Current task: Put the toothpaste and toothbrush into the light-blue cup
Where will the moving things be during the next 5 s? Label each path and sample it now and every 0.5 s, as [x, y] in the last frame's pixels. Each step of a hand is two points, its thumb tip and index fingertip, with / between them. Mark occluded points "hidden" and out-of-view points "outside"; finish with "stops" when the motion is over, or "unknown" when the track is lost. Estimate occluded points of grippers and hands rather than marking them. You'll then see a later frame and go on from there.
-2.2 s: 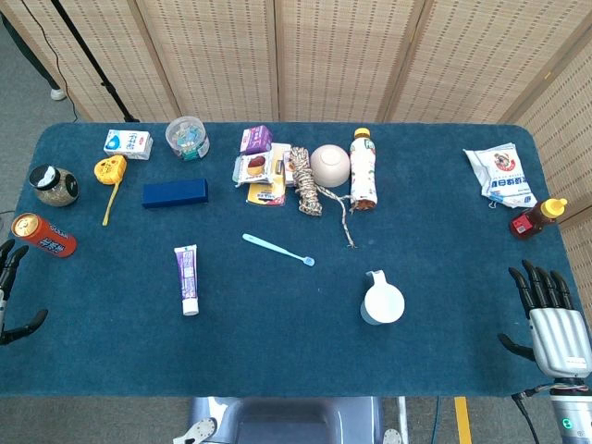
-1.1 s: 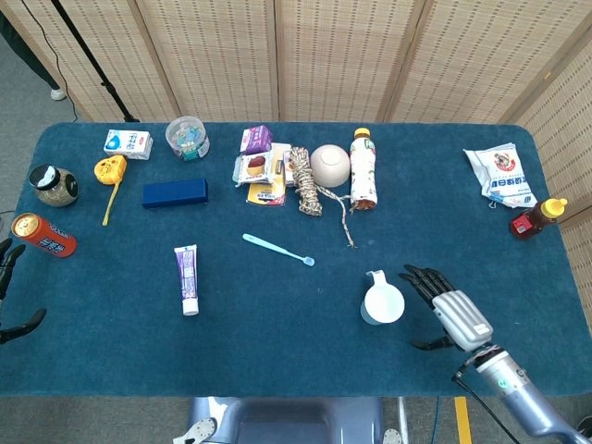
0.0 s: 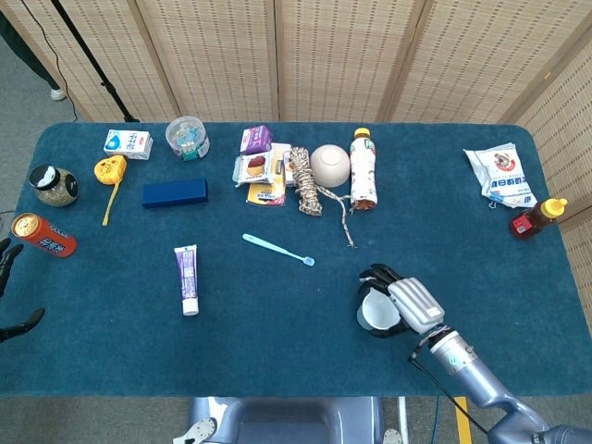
light-blue cup: [378, 307] [360, 302] [318, 296] [284, 303] [282, 309] [288, 311] [292, 309] stops
left robot hand: [43, 310]/[22, 245] [44, 310]/[23, 245] [45, 309]/[24, 245] [46, 308]/[26, 245] [47, 310]/[28, 246] [46, 309]/[27, 245] [47, 309]/[27, 246] [48, 309]/[28, 244] [67, 305]/[58, 242] [120, 305]/[143, 260] [163, 301]/[190, 275]
right robot hand: [370, 331]/[360, 290] [352, 326]/[340, 285] [316, 322]/[297, 282] [284, 327]/[262, 289] [283, 333]/[262, 295] [290, 334]/[264, 294] [295, 337]/[258, 282] [327, 309]/[297, 246] [418, 286]/[417, 218] [479, 316]/[497, 249] [487, 323]/[509, 256]

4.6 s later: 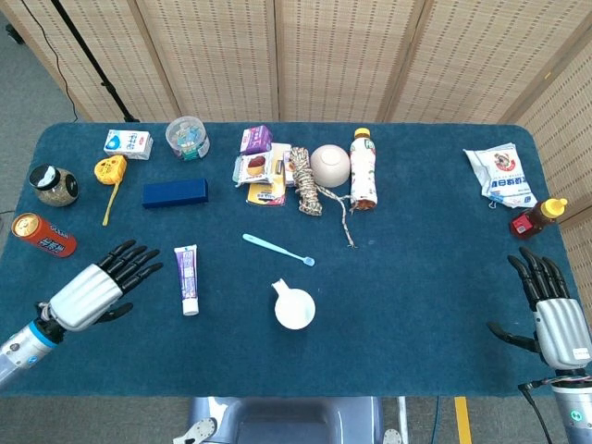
purple and white toothpaste tube: [188, 279] [188, 279] [187, 281] [185, 282] [186, 270] [202, 260] [260, 291] [284, 303] [295, 308] [294, 308] [307, 315]
left robot hand: [131, 305]/[162, 265] [171, 300]/[197, 278] [194, 297]/[217, 288] [194, 295]/[213, 290] [193, 282]/[211, 269] [205, 272]/[227, 250] [261, 303]/[283, 286] [283, 315]/[304, 300] [292, 318]/[311, 304] [288, 316]/[308, 297] [280, 314]/[303, 279]
right robot hand: [488, 324]/[509, 257] [487, 323]/[509, 255] [485, 322]/[508, 254] [484, 322]/[506, 255] [482, 324]/[504, 257] [480, 325]/[501, 258] stops

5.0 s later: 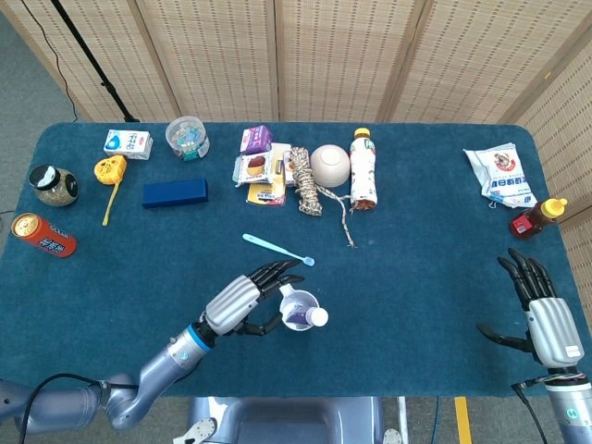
light-blue toothbrush: [278, 250] [278, 250] [278, 250] [278, 250] [278, 250] [278, 250] [278, 251] [278, 252] [275, 250] [272, 237] [279, 260]
left robot hand: [280, 314]/[303, 279] [262, 286]/[284, 255] [249, 262]/[270, 235] [257, 259]/[276, 233] [261, 255]/[275, 233] [266, 253]/[276, 236] [268, 255]/[277, 240] [268, 256]/[276, 243] [265, 253]/[272, 241] [266, 242]/[272, 232] [275, 266]/[282, 256]

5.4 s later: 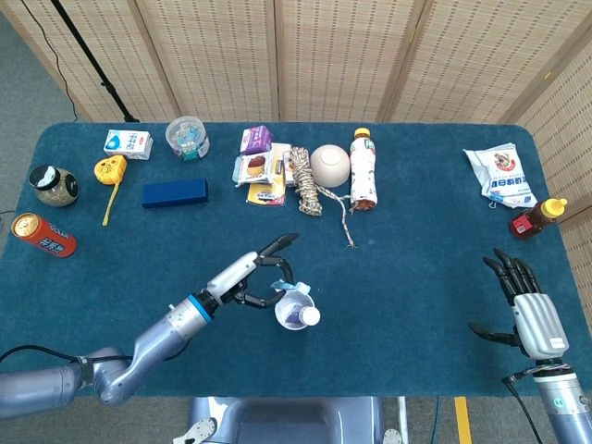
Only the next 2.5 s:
light-blue toothbrush: [288, 287] [301, 302] [304, 302] stops
left robot hand: [283, 292]/[291, 282] [298, 308]/[304, 299] [301, 308]/[308, 297] [302, 308]/[316, 289] [286, 296]/[304, 265] [194, 271]/[205, 221]

